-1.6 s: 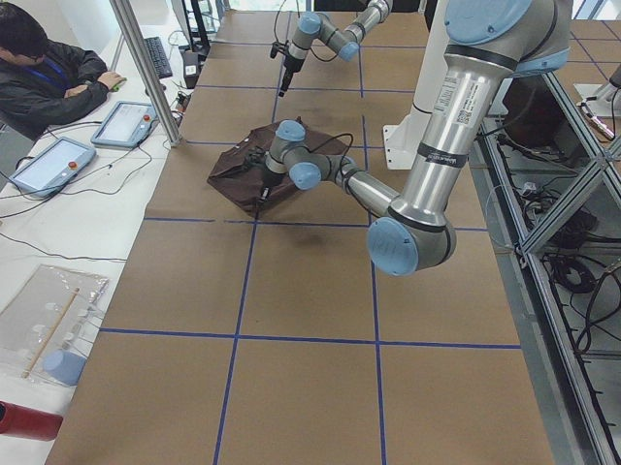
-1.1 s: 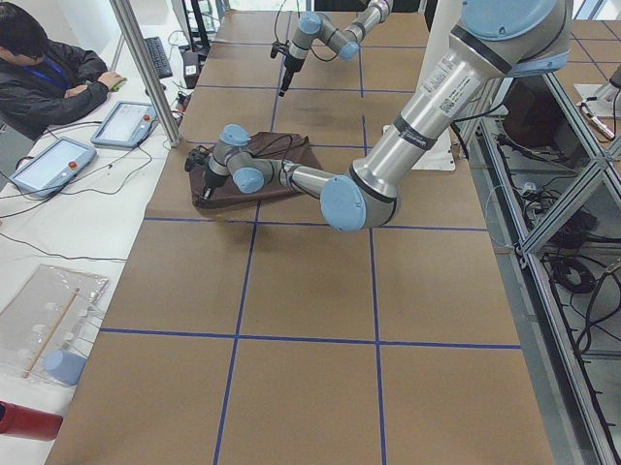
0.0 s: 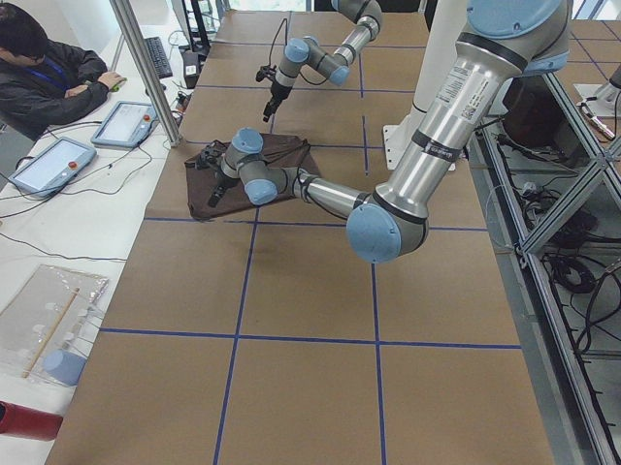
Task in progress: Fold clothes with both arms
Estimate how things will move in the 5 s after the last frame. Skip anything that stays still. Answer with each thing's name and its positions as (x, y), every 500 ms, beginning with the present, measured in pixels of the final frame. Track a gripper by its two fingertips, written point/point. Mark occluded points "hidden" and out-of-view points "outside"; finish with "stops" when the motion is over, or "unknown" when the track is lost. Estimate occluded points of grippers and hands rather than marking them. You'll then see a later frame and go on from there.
dark brown T-shirt: (250, 175) (250, 175) (250, 175) (250, 175) (250, 175) (250, 175) (250, 175) (250, 175) (262, 167) (281, 155) (300, 142)
robot's right gripper: (265, 120)/(273, 112) (271, 131)/(276, 124) (273, 137)/(278, 130) (276, 140)/(280, 132) (277, 141)/(282, 133) (277, 141)/(282, 133) (278, 140)/(281, 134) (279, 137)/(279, 137) (282, 132)/(282, 131) (311, 118)/(311, 117) (333, 112)/(333, 112)

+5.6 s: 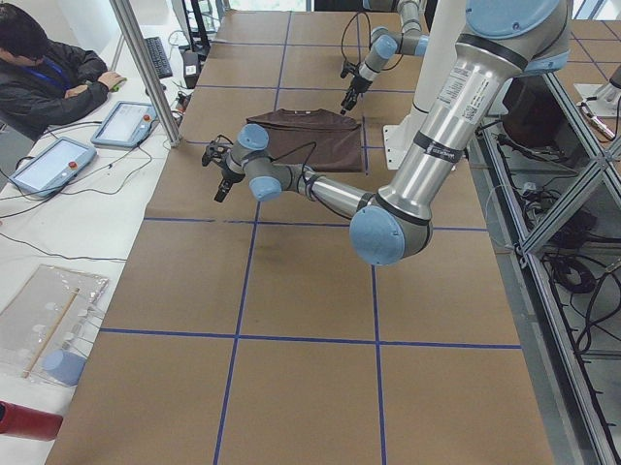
robot's right gripper: (342, 114)/(342, 106) (355, 120)/(353, 106) (358, 124)/(355, 113) (360, 125)/(357, 117) (361, 126)/(358, 119) (360, 126)/(358, 121) (357, 123)/(357, 123) (354, 119)/(354, 118) (361, 119)/(361, 119) (364, 120)/(364, 119) (358, 113)/(358, 103)

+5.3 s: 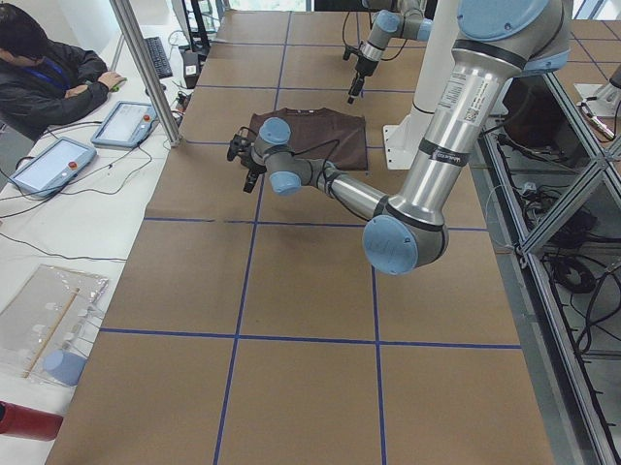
robot's left gripper: (245, 190)/(253, 169) (312, 174)/(313, 152) (349, 169)/(345, 156) (362, 171)/(357, 159) (364, 169)/(361, 158) (366, 169)/(362, 159) (365, 167)/(362, 160) (364, 163)/(364, 163) stops
robot's right gripper: (349, 103)/(350, 96) (340, 97)/(343, 91) (338, 96)/(342, 91) (338, 96)/(342, 91) (338, 96)/(341, 90) (338, 96)/(342, 90) (338, 96)/(342, 91) (338, 96)/(342, 91) (339, 101)/(347, 96) (345, 112)/(352, 106) (349, 119)/(356, 113)

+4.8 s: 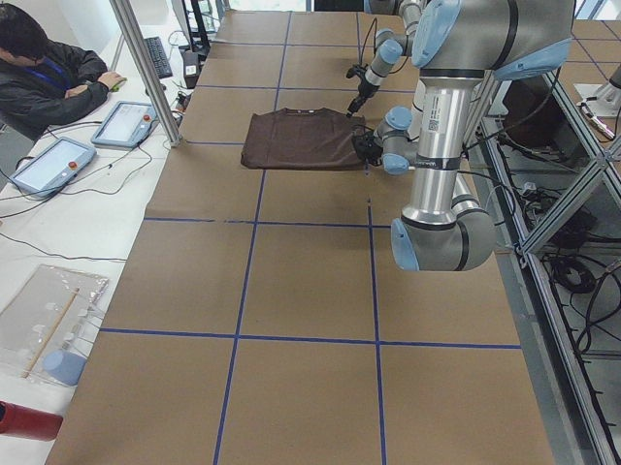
dark brown T-shirt: (307, 140) (307, 140) (307, 140) (307, 140) (307, 140) (316, 139) (327, 137) (335, 136) (328, 139) (322, 141) (321, 143)
robot's left gripper: (364, 160)/(364, 159) (364, 160)/(364, 159) (364, 160)/(364, 159) (364, 160)/(364, 159) (364, 159)/(364, 158) (365, 157)/(364, 157) (374, 132)/(373, 131) (387, 112)/(386, 112) (358, 115)/(358, 115) (327, 130)/(327, 130) (318, 146)/(318, 145)
robot's right gripper: (348, 117)/(355, 112) (350, 120)/(357, 114) (351, 121)/(357, 115) (352, 123)/(357, 116) (353, 122)/(356, 118) (353, 120)/(354, 119) (357, 104)/(358, 104) (369, 85)/(369, 85) (344, 89)/(344, 89) (321, 101)/(321, 100) (306, 114)/(307, 114)

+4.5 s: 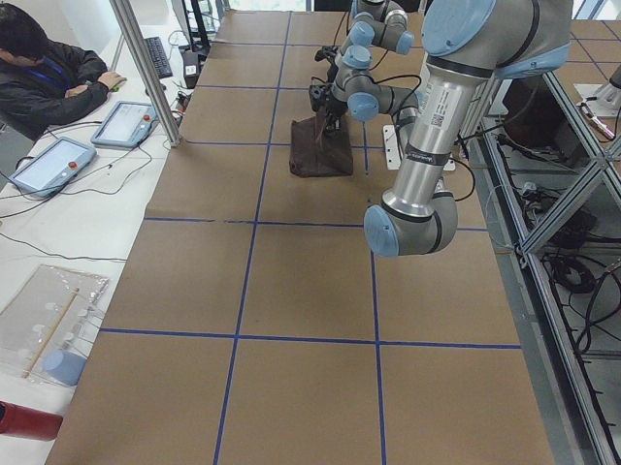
robot's left gripper: (326, 131)/(326, 130) (318, 146)/(318, 146) (314, 154)/(314, 154) (304, 160)/(304, 159) (301, 159)/(300, 154) (292, 162)/(293, 144) (289, 162)/(291, 144) (289, 163)/(291, 144) (290, 163)/(291, 144) (293, 166)/(294, 148) (310, 170)/(312, 153)
robot's right gripper: (320, 101)/(321, 101) (306, 114)/(306, 114) (304, 118)/(304, 117) (304, 118)/(304, 118) (301, 120)/(306, 113) (310, 125)/(316, 113) (318, 135)/(319, 121) (313, 135)/(313, 119) (290, 123)/(290, 107) (268, 113)/(271, 98) (268, 109)/(271, 96)

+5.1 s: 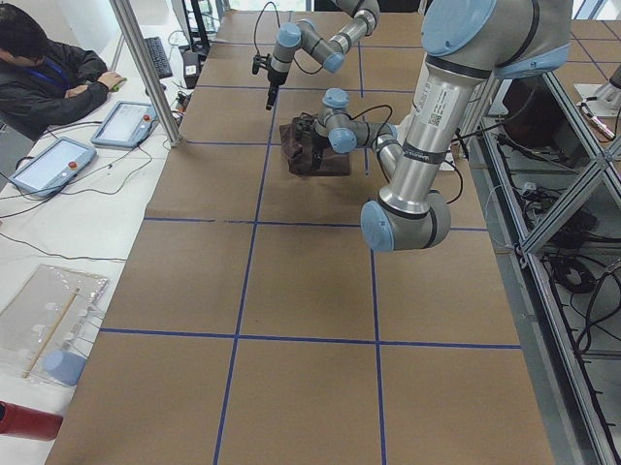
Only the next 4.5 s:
robot's left gripper: (311, 170)/(313, 153) (307, 174)/(309, 158) (275, 180)/(276, 164) (263, 182)/(265, 165) (273, 171)/(275, 153) (284, 174)/(287, 157) (287, 185)/(290, 168) (284, 189)/(287, 172) (274, 183)/(279, 165) (278, 178)/(285, 160)
robot's right gripper: (268, 109)/(271, 96) (269, 109)/(271, 96) (269, 109)/(271, 96) (269, 110)/(271, 97) (269, 110)/(271, 97) (269, 110)/(272, 97) (270, 110)/(272, 97) (270, 110)/(272, 97) (270, 110)/(272, 97) (276, 94)/(277, 82)

